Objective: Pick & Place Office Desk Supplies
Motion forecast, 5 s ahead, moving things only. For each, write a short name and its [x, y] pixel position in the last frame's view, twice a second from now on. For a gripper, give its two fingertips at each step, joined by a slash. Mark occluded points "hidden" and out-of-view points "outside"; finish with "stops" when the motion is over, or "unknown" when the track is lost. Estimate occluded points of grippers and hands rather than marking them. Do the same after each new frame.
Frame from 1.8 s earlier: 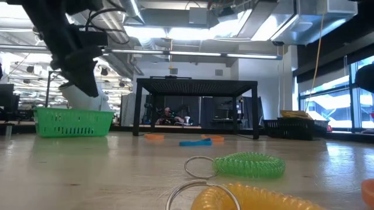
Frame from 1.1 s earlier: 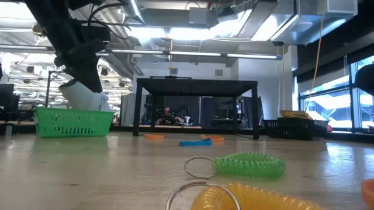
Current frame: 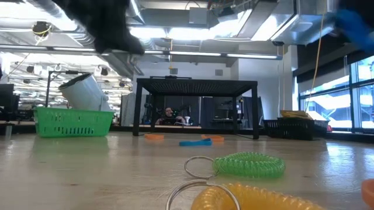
blue coil keychain: [354, 28] [240, 26] [202, 19] [197, 20] [184, 32] [146, 59] [110, 78] hidden hidden hidden hidden
robot's left gripper: [143, 56]/[144, 53] [175, 8]/outside [197, 24]/[203, 14] [200, 26]/[201, 24] [197, 31]/[198, 30] [148, 59]/[149, 58] [99, 94]/[100, 94] [89, 105]/[90, 106] [88, 105]/[91, 106] [88, 105]/[92, 106] [91, 105]/[94, 106]
robot's right gripper: [337, 28]/[332, 28] [239, 24]/[239, 23] [202, 15]/[202, 14] [199, 17]/[199, 16] outside/[208, 6] outside outside outside outside outside outside

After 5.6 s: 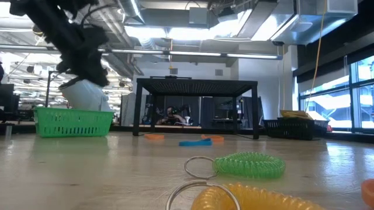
red coil keychain: hidden hidden hidden hidden hidden hidden hidden hidden [167, 52] [110, 84] [81, 104]
robot's left gripper: [104, 87]/[108, 86] [146, 37]/[146, 31] outside [192, 0]/outside outside outside outside outside [167, 50]/[167, 50] [105, 80]/[105, 80] [79, 106]/[80, 107]

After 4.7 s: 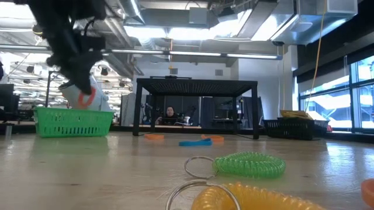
red coil keychain: [87, 97] [77, 109] [76, 111] [78, 130] stops
green coil keychain: [245, 165] [245, 165] [245, 165] [245, 165] [245, 165] [245, 165] [245, 165] [245, 166] [248, 163] [235, 112] [207, 45]
robot's left gripper: [90, 94]/[90, 94] [80, 106]/[80, 106] [78, 108]/[79, 109] [88, 99]/[92, 100] [115, 70]/[117, 65] [134, 24]/[132, 12] [143, 36]/[141, 24] [145, 43]/[143, 31] [145, 44]/[143, 31] [147, 41]/[145, 26] [184, 40]/[191, 11]
robot's right gripper: outside outside outside outside outside outside/[251, 17] [240, 61]/[220, 75] [248, 167]/[225, 153] [248, 174]/[244, 172] [219, 85]/[217, 85] [208, 49]/[207, 48]

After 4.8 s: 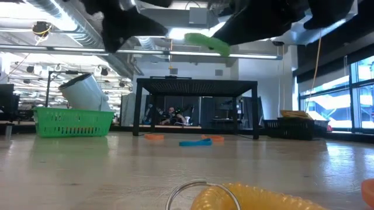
green coil keychain: [207, 44] [207, 46] [198, 59] [190, 72] [145, 76] [90, 101] [72, 114] hidden hidden hidden hidden
robot's left gripper: [168, 32]/[170, 7] [199, 54]/[207, 23] [204, 39]/[205, 35] [201, 50]/[201, 48] [144, 70]/[145, 69] [81, 93]/[82, 93] [65, 106]/[68, 106] [69, 100]/[75, 101] [100, 72]/[105, 69] [135, 37]/[139, 28] outside
robot's right gripper: [209, 48]/[209, 48] [207, 48]/[207, 47] [207, 48]/[207, 47] [224, 27]/[220, 32] outside outside/[373, 38] outside outside outside outside outside

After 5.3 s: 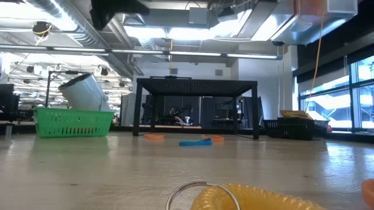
robot's left gripper: [150, 10]/outside [181, 38]/[185, 28] [197, 29]/[201, 19] [196, 26]/[200, 16] [196, 26]/[200, 16] [196, 26]/[200, 16] [196, 26]/[200, 16] [167, 25]/outside outside outside outside
robot's right gripper: outside outside outside outside outside outside outside [351, 30]/[341, 37] [333, 31]/[324, 38] stops

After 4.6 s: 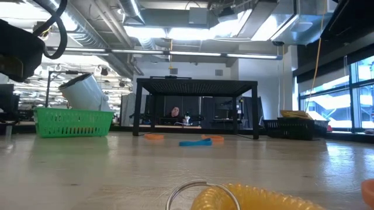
orange wristband: hidden hidden hidden [183, 6] hidden hidden [210, 2] [213, 2] [279, 4] hidden hidden
robot's left gripper: outside outside outside [118, 22]/[118, 22] outside outside outside outside outside [177, 1]/outside [176, 1]/outside
robot's right gripper: [331, 33]/[322, 38] [332, 32]/[323, 39] [332, 32]/[323, 38] [314, 15]/[308, 25] outside outside outside/[201, 9] [196, 1]/[197, 2] outside outside outside

